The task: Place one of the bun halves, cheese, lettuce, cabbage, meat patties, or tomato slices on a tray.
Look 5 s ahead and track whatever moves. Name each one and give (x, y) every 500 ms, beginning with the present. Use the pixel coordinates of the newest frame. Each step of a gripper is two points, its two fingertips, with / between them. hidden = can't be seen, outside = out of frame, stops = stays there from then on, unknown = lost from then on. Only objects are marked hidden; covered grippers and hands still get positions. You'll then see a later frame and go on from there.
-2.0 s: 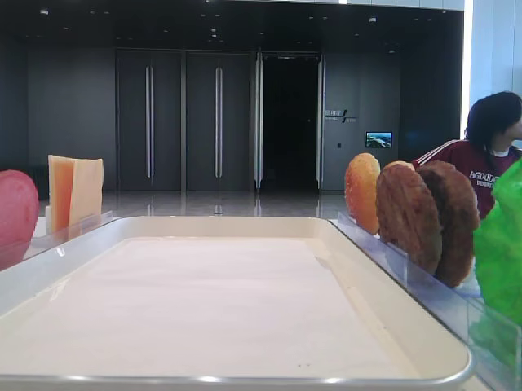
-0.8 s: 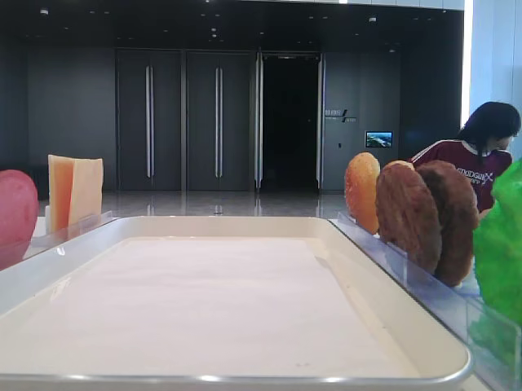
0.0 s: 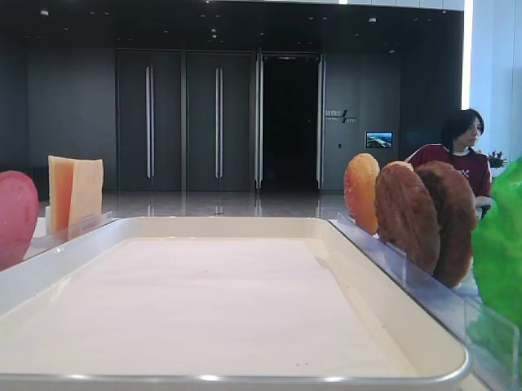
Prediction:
black robot gripper: outside outside outside outside (6, 129)/(0, 129) (2, 142)/(0, 142) outside outside outside outside outside

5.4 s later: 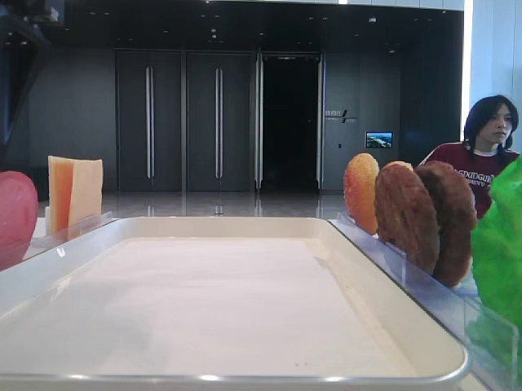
bun half with white cut face: hidden hidden hidden hidden hidden hidden (30, 118) (122, 81) (159, 115) (201, 200) (202, 247)
black robot gripper: (0, 161)/(0, 161) outside outside outside outside outside outside outside (132, 66)/(103, 99) (174, 158)/(149, 189) (175, 208)/(150, 238)

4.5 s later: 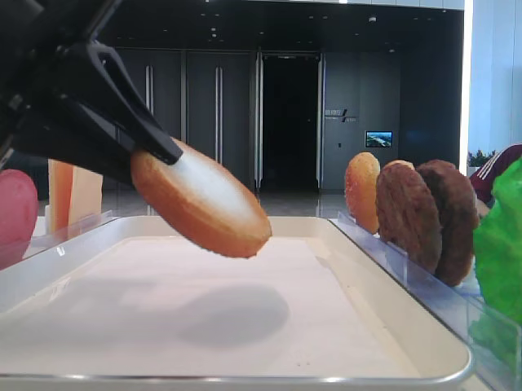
bun half with white cut face: (201, 198) (202, 245) (203, 253) (204, 255) (199, 271) (182, 302) (176, 314) stops
black robot gripper: (174, 156)/(148, 187) (175, 206)/(150, 236) (176, 215)/(151, 245) (178, 219)/(152, 248) (175, 224)/(136, 263) (159, 216)/(68, 292) (144, 132)/(45, 208) outside outside outside outside

